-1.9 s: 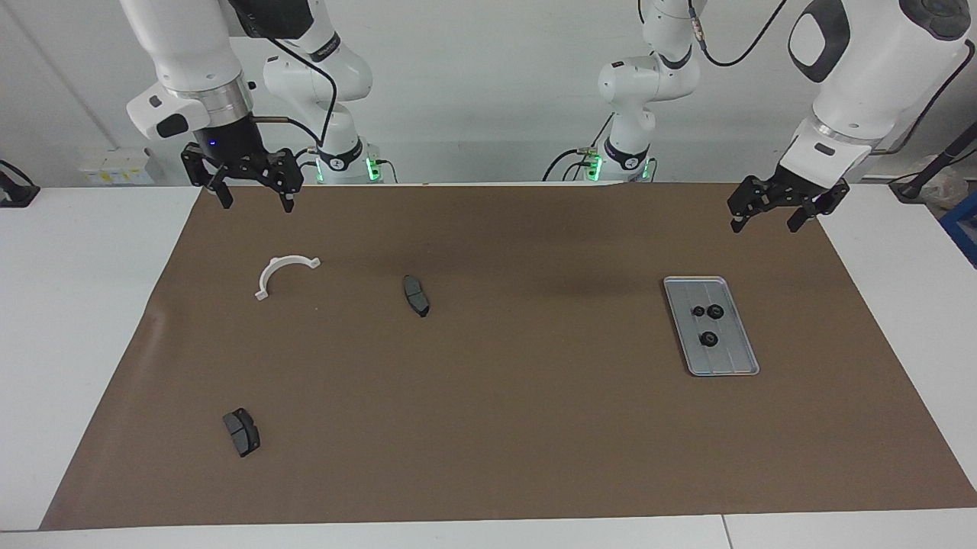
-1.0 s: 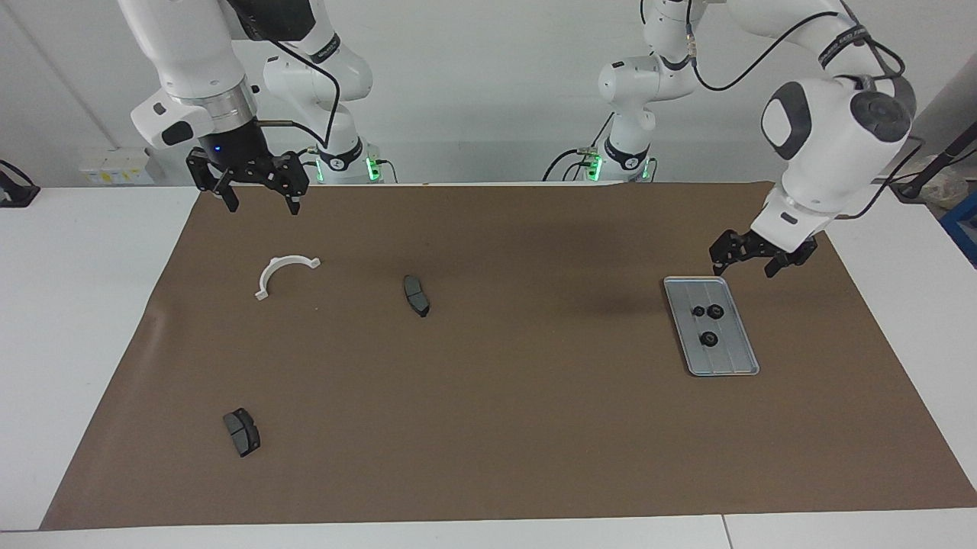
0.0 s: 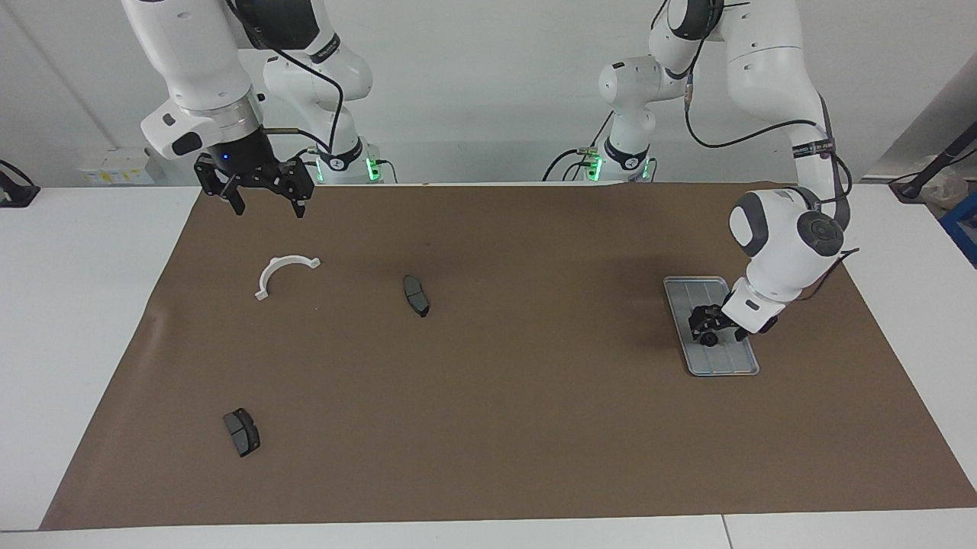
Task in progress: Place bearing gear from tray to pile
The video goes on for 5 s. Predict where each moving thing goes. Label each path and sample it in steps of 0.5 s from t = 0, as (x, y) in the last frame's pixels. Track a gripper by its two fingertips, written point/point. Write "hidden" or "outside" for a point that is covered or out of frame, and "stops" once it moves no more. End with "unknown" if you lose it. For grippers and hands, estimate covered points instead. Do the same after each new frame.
black bearing gear: (708, 339) (708, 339) (708, 339) (708, 342) (668, 344) (573, 324) (524, 319) (514, 322) stops
robot's left gripper: (698, 337)/(738, 338) (699, 337)/(723, 337) (699, 338)/(717, 338) (703, 341)/(718, 341) (673, 346)/(689, 346) (556, 323)/(571, 322) (514, 318)/(529, 317) (501, 323)/(536, 321) (596, 340)/(636, 334) (682, 327)/(721, 325) (685, 308)/(718, 307)
robot's right gripper: (243, 210)/(299, 213) (247, 210)/(303, 212) (247, 210)/(303, 212) (248, 210)/(303, 212) (248, 210)/(303, 212) (246, 210)/(301, 213) (243, 210)/(298, 213) (238, 215)/(294, 218) (264, 236)/(318, 237) (370, 273)/(419, 274) (445, 296)/(489, 301)

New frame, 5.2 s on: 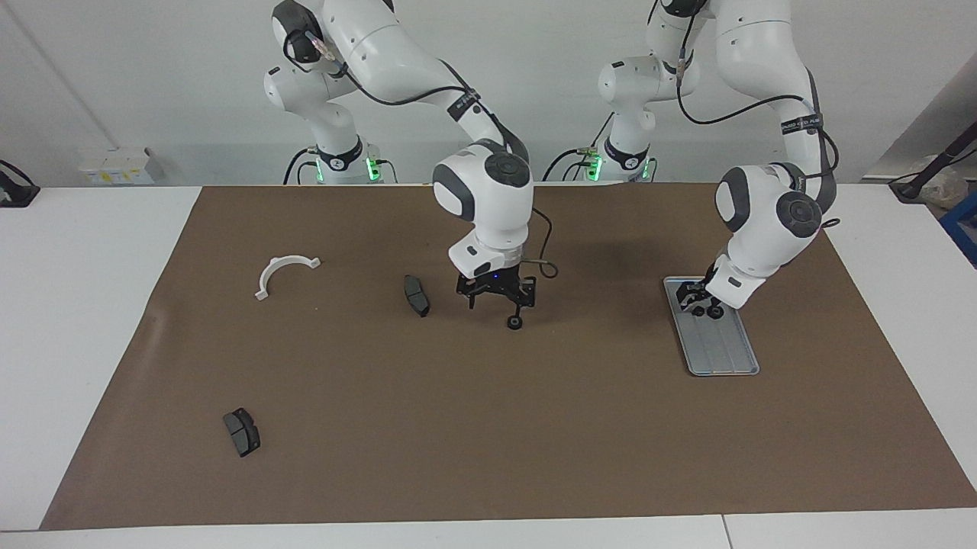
black bearing gear: (514, 322) (514, 322) (514, 322) (514, 322) (512, 323) (492, 335) (437, 358) (367, 379) (314, 390) (311, 398) (311, 398)
small black bearing gear: (698, 311) (698, 311) (698, 311) (698, 311) (693, 317) (651, 324) (578, 319) (537, 320) (527, 320) stops
robot's left gripper: (684, 307)/(714, 304) (686, 317)/(711, 309) (687, 314)/(703, 308) (692, 313)/(701, 309) (697, 318)/(706, 315) (647, 329)/(657, 326) (552, 314)/(562, 311) (519, 311)/(538, 307) (555, 327)/(582, 320) (676, 326)/(705, 321) (713, 315)/(740, 312)
robot's right gripper: (472, 306)/(514, 314) (486, 323)/(527, 333) (495, 319)/(533, 327) (498, 322)/(531, 328) (506, 325)/(521, 328) (486, 338)/(501, 341) (432, 363)/(448, 365) (356, 384)/(373, 384) (303, 393)/(319, 393) (297, 398)/(326, 399) (375, 372)/(421, 374)

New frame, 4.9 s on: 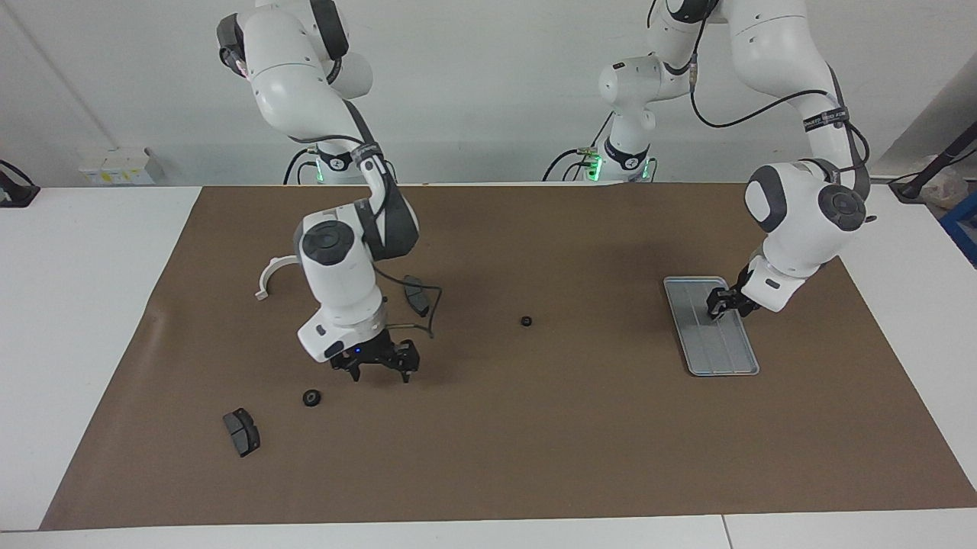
small black bearing gear: (527, 320) (527, 320) (527, 320) (527, 320) (527, 320) (526, 321) (517, 325) (442, 337) (350, 331) (299, 333) (285, 340)
black bearing gear: (714, 311) (714, 311) (714, 311) (712, 315) (706, 322) (684, 323) (666, 321) (586, 314) (540, 314) stops
robot's left gripper: (714, 316)/(742, 313) (705, 312)/(729, 309) (705, 313)/(723, 310) (708, 315)/(722, 313) (702, 324)/(717, 321) (679, 325)/(693, 322) (665, 325)/(679, 321) (574, 316)/(589, 313) (527, 314)/(542, 312) (522, 318)/(563, 313) (644, 300)/(690, 291)
robot's right gripper: (361, 377)/(406, 378) (452, 340)/(495, 342) (495, 315)/(536, 318) (510, 317)/(538, 318) (516, 321)/(538, 321) (518, 324)/(537, 324) (516, 328)/(526, 329) (432, 339)/(443, 340) (336, 332)/(346, 333) (293, 334)/(304, 335) (276, 341)/(296, 342)

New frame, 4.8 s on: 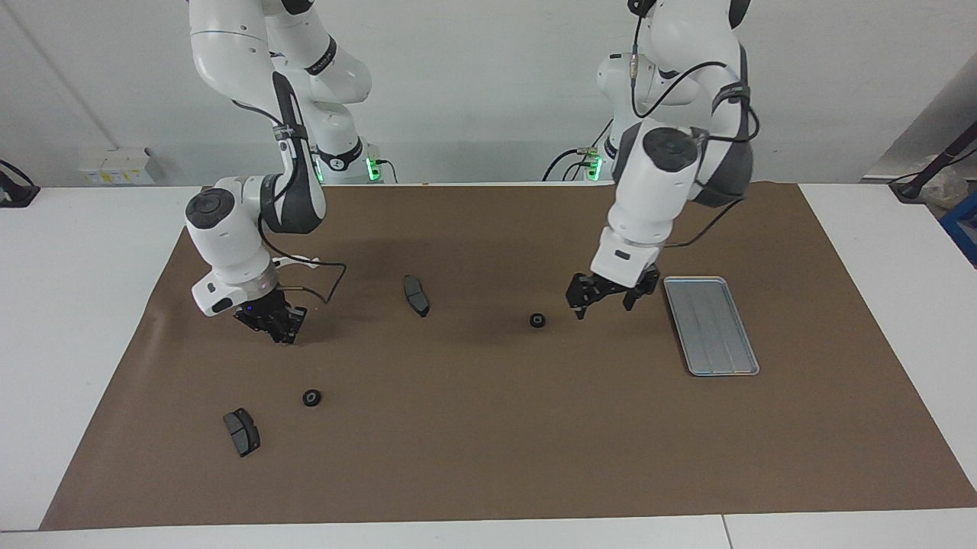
black bearing gear: (537, 320) (537, 320) (537, 320) (537, 320) (537, 320) (537, 320) (537, 320) (537, 321) (528, 323) (479, 316) (401, 306)
robot's left gripper: (584, 316)/(628, 307) (700, 277)/(749, 271) (719, 250)/(768, 244) (710, 251)/(759, 246) (707, 244)/(756, 238) (712, 244)/(761, 238) (729, 250)/(778, 243) (724, 242)/(775, 236) stops
robot's right gripper: (279, 339)/(291, 340) (305, 339)/(343, 342) (423, 320)/(464, 328) (493, 316)/(532, 330) (512, 314)/(549, 329) (520, 315)/(550, 327) (529, 314)/(550, 322) (530, 317)/(549, 324) (528, 322)/(543, 327) (467, 317)/(482, 322) (390, 300)/(405, 303)

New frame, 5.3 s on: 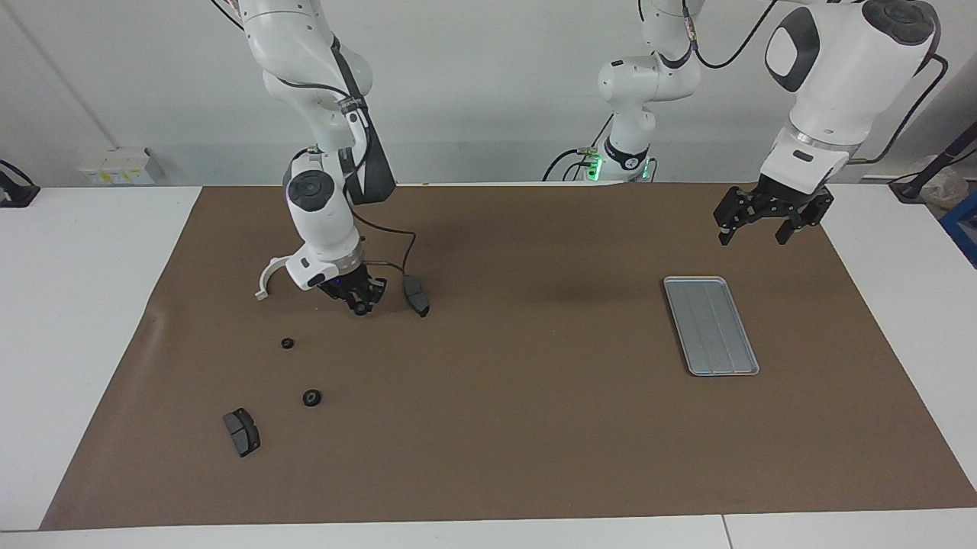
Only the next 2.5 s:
robot's right gripper: (356, 306)/(370, 308) (332, 307)/(356, 308) (307, 298)/(353, 299) (261, 257)/(316, 257) (234, 206)/(290, 209) (238, 206)/(294, 209)

